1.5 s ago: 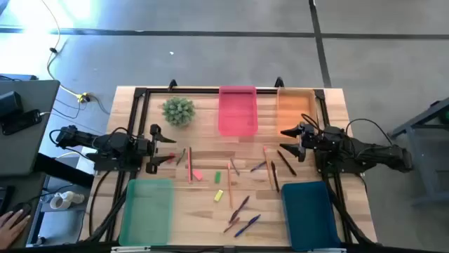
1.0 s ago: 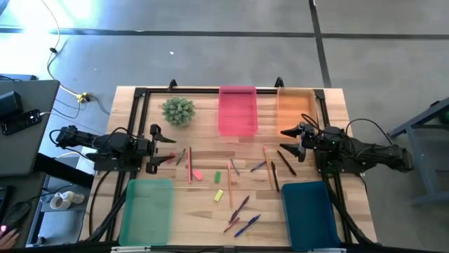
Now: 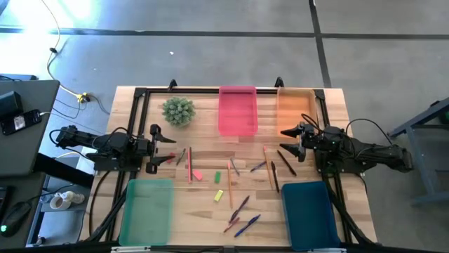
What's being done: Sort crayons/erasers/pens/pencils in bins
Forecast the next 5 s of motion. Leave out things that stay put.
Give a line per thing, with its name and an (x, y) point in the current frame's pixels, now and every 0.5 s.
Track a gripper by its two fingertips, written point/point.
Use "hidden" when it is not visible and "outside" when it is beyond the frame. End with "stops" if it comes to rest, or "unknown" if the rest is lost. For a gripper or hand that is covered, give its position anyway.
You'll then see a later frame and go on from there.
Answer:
robot's left gripper: (176, 143)/(175, 157) (176, 143)/(175, 157) (176, 143)/(175, 157) (176, 143)/(175, 157) (176, 143)/(175, 157) (176, 143)/(176, 156) (177, 140)/(176, 152) (176, 137)/(176, 149) stops
robot's right gripper: (280, 144)/(280, 133) (280, 144)/(280, 133) (280, 144)/(280, 133) (280, 144)/(280, 133) (280, 139)/(281, 131) (287, 121)/(287, 117) (291, 117)/(292, 111) (301, 112)/(299, 105) (298, 120)/(303, 116) (287, 141)/(295, 137) (282, 150)/(293, 145)

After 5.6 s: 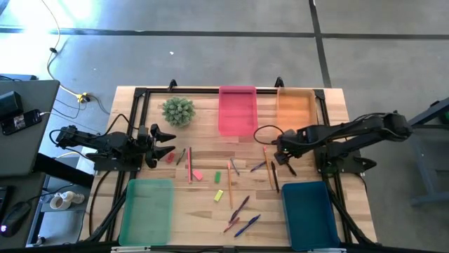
black pen: (287, 162) (287, 162) (287, 162) (287, 162) (287, 162) (285, 162) (283, 152) (291, 131) (300, 110) (299, 113) (298, 116)
robot's left gripper: (176, 138)/(175, 147) (176, 138)/(175, 147) (176, 137)/(175, 147) (176, 137)/(175, 147) (176, 137)/(175, 147) (176, 137)/(175, 146) (176, 136)/(175, 146) (175, 134)/(174, 139) (174, 131)/(174, 135) (174, 131)/(172, 135) (168, 126)/(165, 131)
robot's right gripper: (281, 159)/(293, 153) (281, 162)/(290, 158) (282, 162)/(288, 160) (283, 162)/(286, 160) (284, 162)/(285, 161) (284, 161)/(284, 161) (277, 144)/(278, 144) (289, 110)/(289, 109) (298, 106)/(299, 106) (295, 112)/(295, 112) (294, 117)/(295, 117)

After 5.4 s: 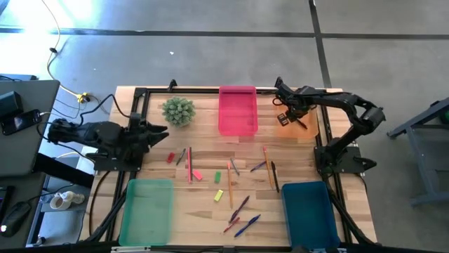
robot's left gripper: (168, 128)/(170, 134) (164, 136)/(171, 141) (160, 145)/(169, 150) (162, 150)/(171, 154) (163, 152)/(173, 156) (166, 151)/(176, 156) (165, 153)/(175, 158) (167, 155)/(173, 159) (169, 155)/(173, 158) stops
robot's right gripper: (293, 118)/(297, 116) (289, 106)/(294, 104) (292, 91)/(297, 89) (296, 89)/(301, 87) (296, 89)/(301, 87) (296, 90)/(301, 88) (296, 90)/(301, 88) stops

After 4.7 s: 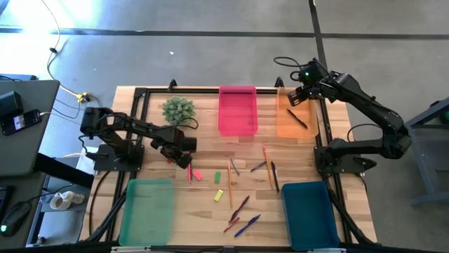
red eraser: (171, 157) (165, 168) (159, 179) (148, 195) (150, 201) (151, 203) (152, 204) hidden (154, 204) stops
robot's left gripper: (171, 155)/(173, 157) (173, 156)/(175, 158) (161, 175)/(163, 176) (147, 193)/(149, 195) (150, 199)/(152, 201) (150, 201)/(152, 203) (147, 200)/(153, 205) (150, 197)/(155, 201) (166, 166)/(169, 168) (168, 155)/(172, 157) (169, 153)/(173, 155)
robot's right gripper: (298, 93)/(303, 91) (297, 93)/(303, 91) (297, 93)/(302, 91) (297, 92)/(302, 90) (287, 99)/(291, 97) (275, 120)/(279, 118) (268, 136)/(272, 133) (265, 147)/(269, 144) (268, 148)/(272, 145) (262, 151)/(266, 149) (263, 147)/(267, 146)

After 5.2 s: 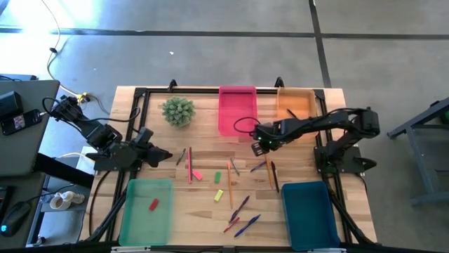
orange pencil: (268, 167) (268, 167) (273, 167) (271, 160) (265, 150) (256, 136) (246, 123) (240, 117) (237, 116) stops
black pen with grip: (275, 176) (275, 176) (299, 181) stops
robot's right gripper: (263, 149)/(268, 147) (262, 151)/(266, 149) (266, 151)/(266, 150) (265, 145)/(265, 145) (251, 115)/(251, 115) (253, 81)/(253, 81) (243, 91)/(244, 91) (242, 98)/(243, 98) (241, 97)/(244, 95) (248, 93)/(251, 91) (250, 95)/(254, 93)

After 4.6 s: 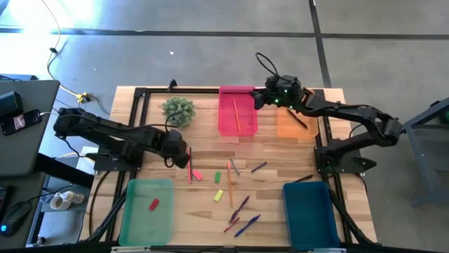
dark green crayon: hidden hidden (181, 157) (181, 157) (181, 157) (186, 153) (204, 143) (220, 136) (228, 135) (237, 136) (238, 138)
robot's left gripper: (174, 152)/(180, 156) (174, 156)/(180, 160) (175, 156)/(181, 160) (177, 158)/(180, 160) (178, 159)/(178, 159) (180, 155)/(181, 155) (207, 144)/(207, 145) (219, 137)/(219, 138) (233, 136)/(233, 136) (237, 138)/(237, 138) (237, 137)/(237, 139)
robot's right gripper: (249, 92)/(252, 91) (251, 96)/(254, 94) (251, 97)/(254, 95) (248, 100)/(252, 98) (246, 104)/(249, 102) (242, 119)/(244, 116) (239, 140)/(240, 136) (236, 138)/(236, 133) (235, 133)/(235, 128) (235, 132)/(235, 131) (235, 133)/(235, 132)

